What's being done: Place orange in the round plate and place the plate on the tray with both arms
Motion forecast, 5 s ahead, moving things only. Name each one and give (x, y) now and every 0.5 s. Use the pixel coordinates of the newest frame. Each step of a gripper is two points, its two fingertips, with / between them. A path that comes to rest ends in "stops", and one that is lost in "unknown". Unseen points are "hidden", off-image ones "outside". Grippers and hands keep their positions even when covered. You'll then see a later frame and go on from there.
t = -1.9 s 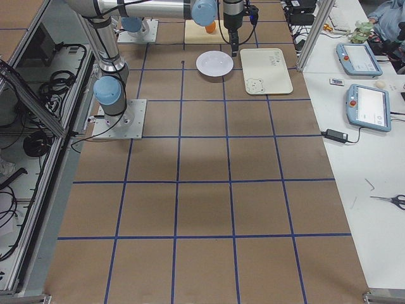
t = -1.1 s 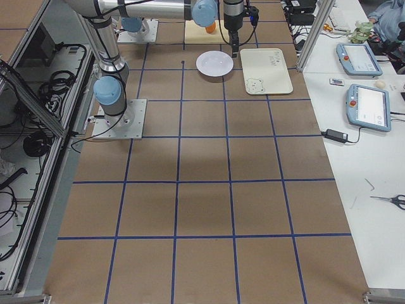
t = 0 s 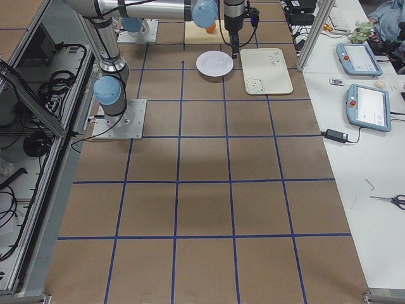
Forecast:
robot's left gripper: outside outside outside outside (208, 0)/(211, 8) (209, 11)/(213, 17) (210, 16)/(215, 22) (210, 19)/(214, 25) (210, 22)/(214, 27) (213, 21)/(216, 26) (226, 17)/(230, 21)

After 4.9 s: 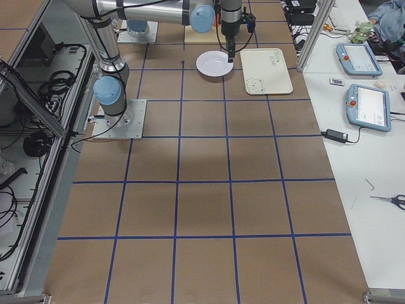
orange: (213, 22) (218, 32) (224, 41) (225, 48) (221, 52) (217, 56) hidden hidden hidden hidden hidden
robot's left gripper: (221, 17)/(225, 21) (231, 26)/(236, 30) (228, 42)/(234, 46) (223, 50)/(229, 54) (217, 54)/(223, 59) (225, 43)/(231, 48) (234, 19)/(240, 25) outside/(237, 5) outside outside outside
robot's right gripper: (229, 49)/(231, 62) (229, 50)/(231, 62) (229, 50)/(231, 62) (229, 50)/(230, 63) (229, 51)/(230, 64) (226, 57)/(226, 71) (219, 65)/(217, 80) (214, 65)/(212, 79) (213, 67)/(211, 80) (214, 67)/(211, 78) (214, 71)/(213, 74)

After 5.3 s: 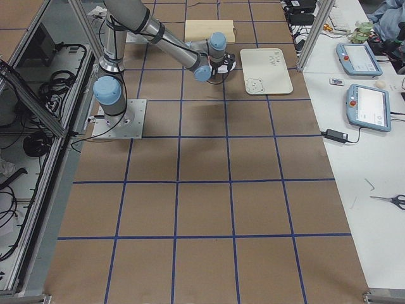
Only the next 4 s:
white round plate: (218, 61) (226, 59) (244, 60) (261, 62) (265, 65) (267, 68) stops
robot's right gripper: (216, 70)/(215, 73) (224, 67)/(224, 68) (238, 61)/(238, 62) (258, 61)/(258, 61) (266, 69)/(266, 70) (268, 73)/(266, 77) (274, 62)/(270, 78) (252, 43)/(251, 57) (229, 39)/(229, 52)

